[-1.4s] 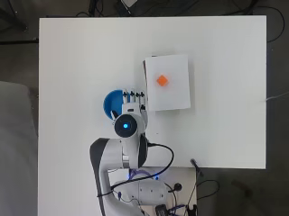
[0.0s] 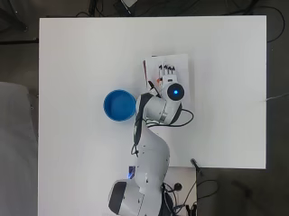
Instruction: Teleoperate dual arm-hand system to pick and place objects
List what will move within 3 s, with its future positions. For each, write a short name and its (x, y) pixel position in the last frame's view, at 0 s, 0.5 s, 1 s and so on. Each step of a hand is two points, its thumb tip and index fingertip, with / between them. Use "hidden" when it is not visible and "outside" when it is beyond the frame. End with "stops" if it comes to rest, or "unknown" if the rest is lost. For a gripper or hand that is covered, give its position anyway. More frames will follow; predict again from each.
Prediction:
orange cube: (162, 81) (162, 81) (151, 81) (133, 92) (117, 108) (120, 107) (122, 105)
five-fingered robot hand: (149, 81)/(161, 64) (149, 86)/(160, 71) (143, 85)/(150, 73) (130, 96)/(132, 84) (115, 112)/(116, 98) (113, 108)/(120, 92) (112, 105)/(123, 86)

